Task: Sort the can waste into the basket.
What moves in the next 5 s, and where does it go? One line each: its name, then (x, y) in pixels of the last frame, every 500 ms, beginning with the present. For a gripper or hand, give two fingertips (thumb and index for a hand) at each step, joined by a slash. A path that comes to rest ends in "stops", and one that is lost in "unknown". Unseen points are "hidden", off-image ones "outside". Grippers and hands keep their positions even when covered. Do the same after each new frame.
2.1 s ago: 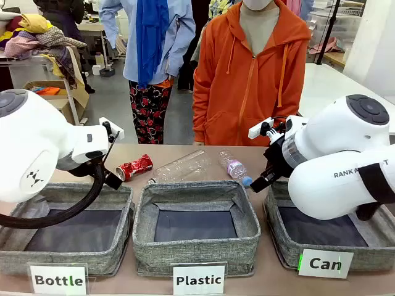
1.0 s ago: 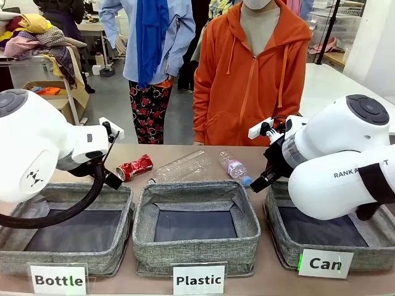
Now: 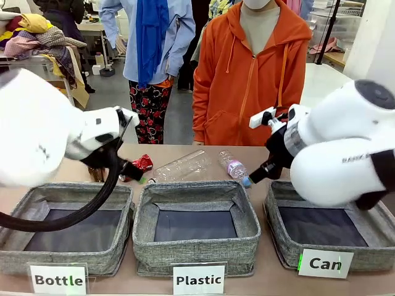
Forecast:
large clear plastic bottle: (181, 168) (181, 168) (181, 168) (181, 168) (181, 168) (181, 168) (181, 168) (180, 166) (180, 159) (209, 183) (211, 219)
hand on the left: (203, 148)/(197, 152) (203, 148)/(197, 152) (203, 148)/(197, 152) (204, 148)/(199, 152) (204, 146)/(198, 149) (201, 140)/(196, 141) (200, 134)/(189, 136) (201, 159)/(171, 157) (198, 144)/(170, 149) (218, 163)/(195, 172) (203, 203)/(191, 208)
robot's left gripper: (145, 179)/(123, 169) (112, 141)/(100, 148) outside outside outside outside (60, 117)/(53, 116) (90, 127)/(80, 118) (108, 138)/(101, 129) (19, 96)/(22, 97) outside
robot's right gripper: (271, 164)/(249, 177) (282, 140)/(273, 132) (375, 153)/(380, 129) outside outside stops

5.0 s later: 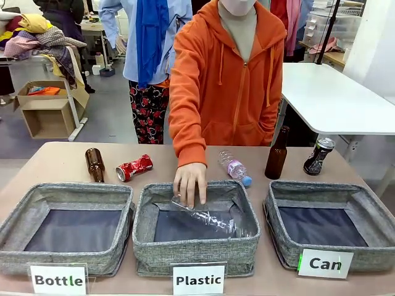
large clear plastic bottle: (211, 219) (193, 222) (196, 221) stops
crushed red can: (135, 168) (135, 168) (135, 168) (135, 168) (135, 168) (135, 168) (135, 168) (135, 168) (135, 166) (84, 146) (20, 122)
hand on the left: (203, 203)/(191, 208) (209, 143)/(204, 150) (204, 135)/(200, 137) (206, 147)/(203, 150) outside outside (210, 147)/(206, 150) (196, 147)/(190, 148) (164, 138)/(157, 139) (133, 147)/(122, 149) (103, 160)/(87, 165)
robot's left gripper: outside (41, 119)/(45, 113) (18, 117)/(21, 113) (76, 136)/(74, 126) (108, 163)/(107, 149) (126, 164)/(123, 149) (134, 174)/(132, 159) (134, 177)/(133, 173) (133, 175)/(133, 175) (117, 159)/(118, 154) (23, 141)/(28, 139)

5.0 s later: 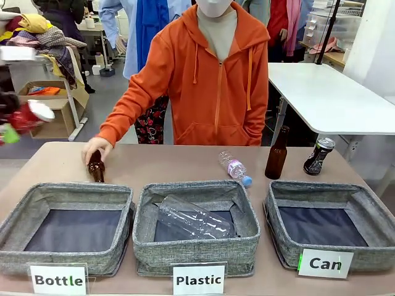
crushed red can: (20, 122) hidden hidden hidden hidden hidden (39, 106) (198, 135) (300, 172) (310, 179) (346, 210)
brown glass bottle: (96, 166) (95, 161) (86, 150) (73, 203) (75, 232) (79, 240) stops
hand on the left: (103, 160)/(87, 165) (104, 158)/(92, 163) (87, 141)/(98, 156) (91, 185)/(79, 195) (124, 179)/(106, 183) (173, 134)/(166, 137) (197, 148)/(193, 151) outside outside outside outside
robot's left gripper: (23, 141)/(28, 139) outside outside outside outside outside (39, 129)/(49, 125) (210, 158)/(212, 153) (308, 196)/(309, 189) (310, 198)/(310, 191) (342, 227)/(342, 219)

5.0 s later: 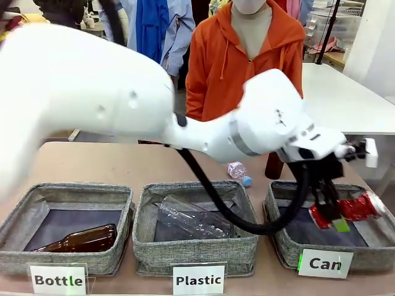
crushed red can: (346, 210) (355, 209) (339, 225) (330, 237) (333, 239) (335, 240) (332, 238) stops
brown glass bottle: (277, 155) (277, 155) (276, 154) hidden hidden (141, 132) (87, 176) (70, 210) (76, 226) stops
hand on the left: outside outside outside outside outside (151, 127)/(153, 138) (106, 163)/(98, 171) (89, 192)/(77, 190) (97, 200)/(87, 199) outside (200, 147)/(196, 150)
hand on the right: outside (272, 151)/(285, 163) (269, 151)/(279, 163) outside outside (227, 120)/(220, 128) (224, 121)/(219, 130) (222, 118)/(219, 133) (223, 118)/(220, 132) (230, 115)/(224, 126) (229, 113)/(223, 121)
robot's left gripper: (342, 227)/(342, 219) (353, 225)/(352, 211) (352, 227)/(350, 210) (352, 223)/(349, 199) (347, 216)/(344, 194) (323, 171)/(316, 154) (236, 171)/(231, 156) (229, 176)/(224, 157) (228, 179)/(224, 160) (197, 152)/(194, 138) (100, 118)/(91, 126)
robot's right gripper: outside outside outside outside outside outside outside outside outside outside (345, 172)/(364, 134)

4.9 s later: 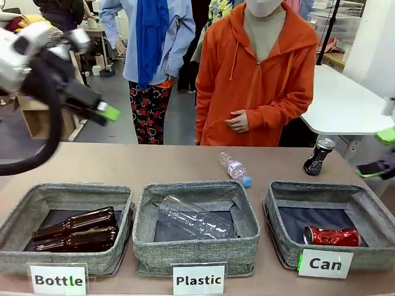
small plastic bottle with blue cap: (235, 168) (235, 168) (235, 168) (235, 168) (235, 168) (232, 165) (222, 154) (209, 189) (203, 204) stops
hand on the left: (200, 147)/(196, 150) outside outside (192, 144)/(187, 150) outside outside outside (196, 146)/(191, 149) outside outside outside
hand on the right: (231, 113)/(225, 121) (221, 114)/(216, 121) (213, 114)/(209, 120) (213, 117)/(210, 123) (233, 144)/(226, 144) (228, 150)/(222, 154) (220, 145)/(212, 147) (214, 169)/(205, 169) (221, 147)/(214, 152) outside outside
robot's left gripper: (118, 119)/(110, 122) (51, 121)/(44, 145) (45, 117)/(40, 144) stops
robot's right gripper: (360, 172)/(376, 137) (332, 177)/(347, 141) (337, 169)/(348, 139) (335, 172)/(347, 141) (334, 173)/(345, 142) (365, 165)/(353, 151) outside/(384, 157) outside/(388, 154) (380, 145)/(372, 156) (361, 150)/(356, 161) (355, 155)/(349, 166)

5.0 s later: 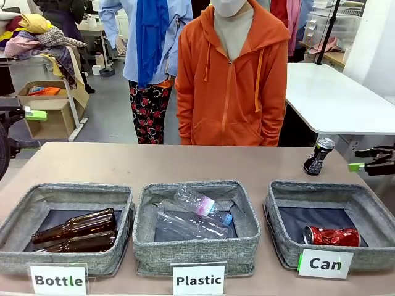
dented black can: (318, 157) (318, 157) (318, 157) (319, 156) (319, 156) (321, 155) (320, 154) (318, 154) (317, 151) (328, 152) (352, 168)
robot's right gripper: (355, 155)/(349, 166) (341, 162)/(335, 171) (329, 161)/(322, 170) (328, 156)/(319, 166) (327, 153)/(317, 163) (328, 152)/(317, 160) (324, 149)/(312, 155) (318, 149)/(310, 154) (316, 150)/(311, 153) (321, 130)/(319, 133) (337, 152)/(342, 160)

